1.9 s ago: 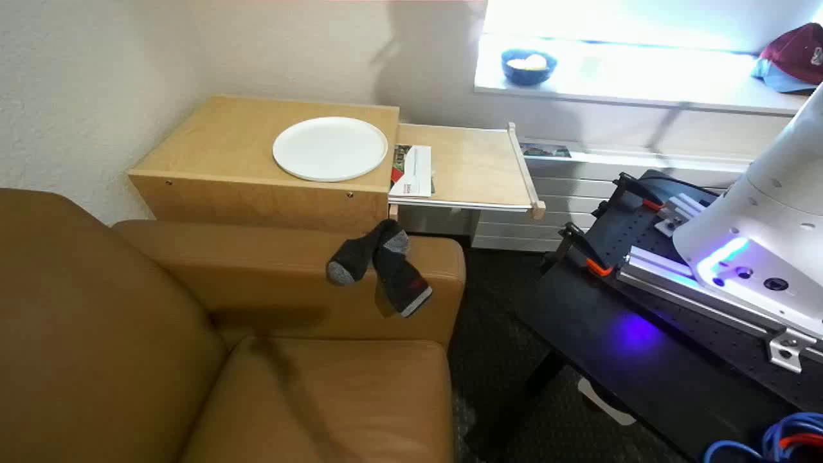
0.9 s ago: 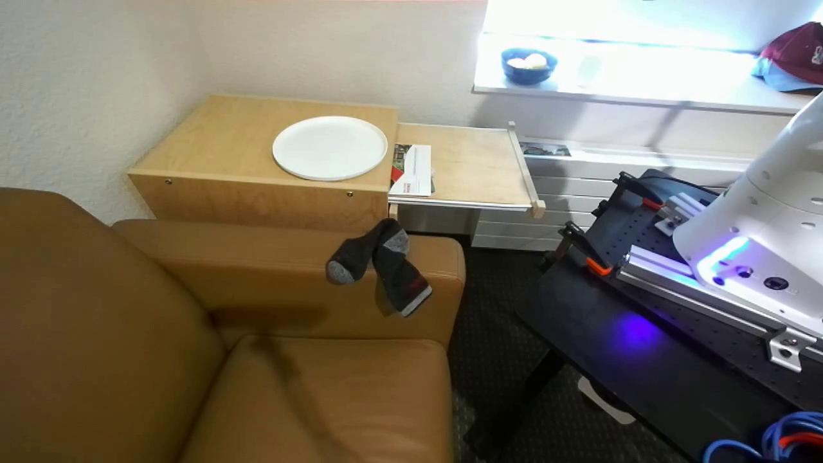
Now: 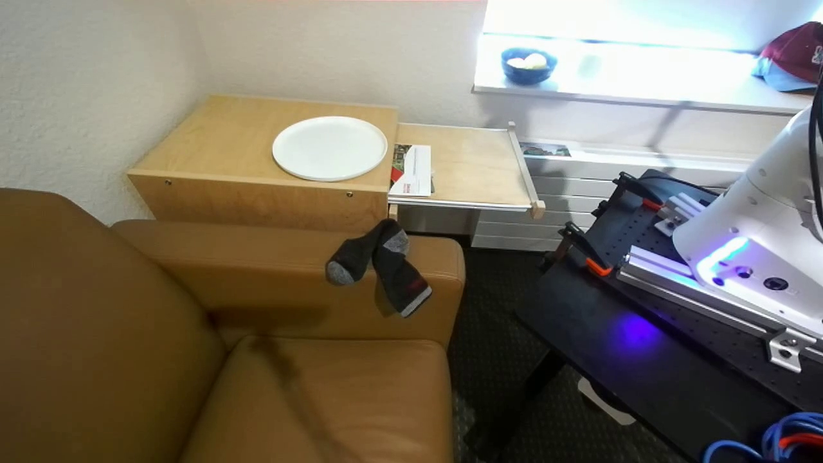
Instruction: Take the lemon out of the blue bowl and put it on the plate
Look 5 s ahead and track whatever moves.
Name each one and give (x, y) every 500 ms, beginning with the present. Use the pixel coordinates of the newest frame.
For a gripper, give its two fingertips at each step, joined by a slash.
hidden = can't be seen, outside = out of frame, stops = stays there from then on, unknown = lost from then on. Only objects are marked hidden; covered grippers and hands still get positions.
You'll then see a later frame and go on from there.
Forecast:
black robot gripper: outside (594, 0)/(628, 8) (586, 3)/(622, 10) (570, 13)/(606, 19) (554, 23)/(589, 29) (541, 30)/(576, 35) (535, 32)/(571, 37) (529, 34)/(566, 38) (530, 42)/(568, 46) (531, 44)/(568, 46) (522, 37)/(559, 42)

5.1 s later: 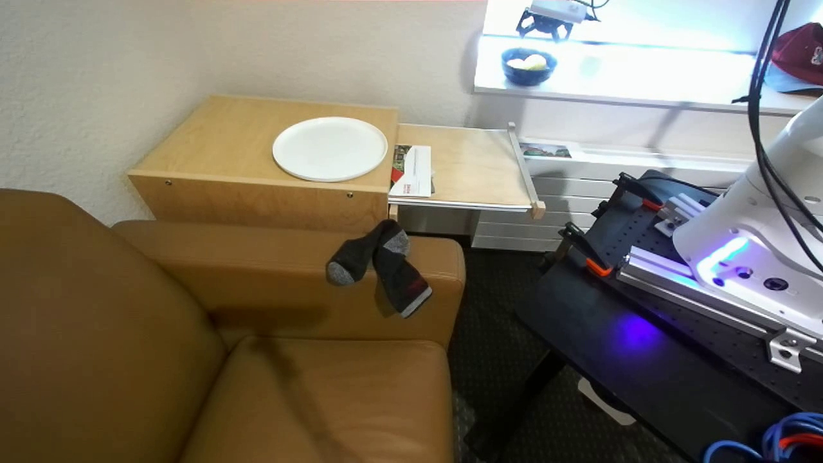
yellow lemon: (535, 63) (535, 63) (535, 63) (536, 63) (537, 61) (544, 48) (556, 28) (567, 8) (516, 18) (457, 36) (421, 59)
black robot gripper: (521, 36)/(558, 41) (520, 46)/(555, 51) (520, 55)/(553, 62) (523, 62)/(549, 67) (526, 61)/(549, 66) (534, 47)/(557, 52) (545, 28)/(569, 31) (556, 8)/(581, 11) (508, 19)/(529, 17) (453, 39)/(469, 31) (416, 63)/(430, 55)

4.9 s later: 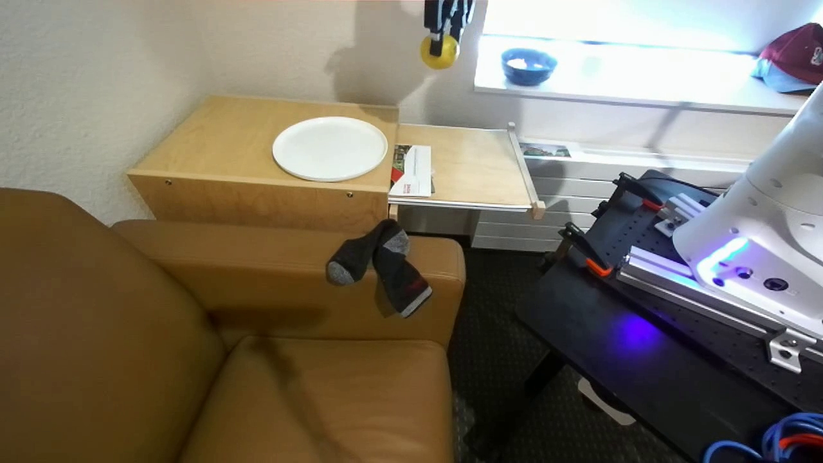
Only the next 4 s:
yellow lemon: (440, 51) (367, 82) (360, 86) (354, 92) (354, 103) (351, 109) (352, 117) (352, 127) (351, 138)
black robot gripper: (435, 54)/(449, 46) (363, 88)/(376, 78) (355, 92)/(369, 82) (350, 100)/(363, 88) (350, 111)/(363, 99) (349, 117)/(360, 105) (349, 126)/(360, 113) (349, 136)/(360, 123) (349, 145)/(360, 132)

